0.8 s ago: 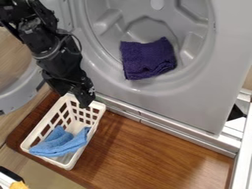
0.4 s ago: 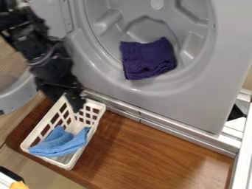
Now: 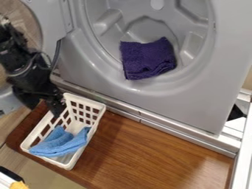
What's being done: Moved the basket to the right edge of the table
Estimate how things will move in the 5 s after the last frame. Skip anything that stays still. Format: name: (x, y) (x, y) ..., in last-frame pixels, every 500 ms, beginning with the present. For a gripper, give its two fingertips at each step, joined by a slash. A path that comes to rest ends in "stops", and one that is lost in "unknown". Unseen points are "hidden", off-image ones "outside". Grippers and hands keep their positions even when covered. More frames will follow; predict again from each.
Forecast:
white plastic basket: (65, 131) (66, 131) (68, 131) (74, 125) (85, 116) (102, 109) (140, 120) (170, 147) (184, 166) (184, 169) (182, 169)
blue cloth: (61, 144) (63, 144) (65, 144) (73, 140) (85, 132) (102, 125) (140, 138) (171, 165) (184, 182) (183, 186) (181, 187)
black robot gripper: (31, 109)/(57, 117) (36, 121)/(54, 127) (41, 133)/(50, 137) (48, 132)/(54, 135) (56, 123)/(62, 126) (71, 116)/(76, 118) (106, 126)/(111, 128) (134, 151)/(139, 154) (149, 168)/(155, 171) (145, 170)/(163, 175) (135, 161)/(165, 170)

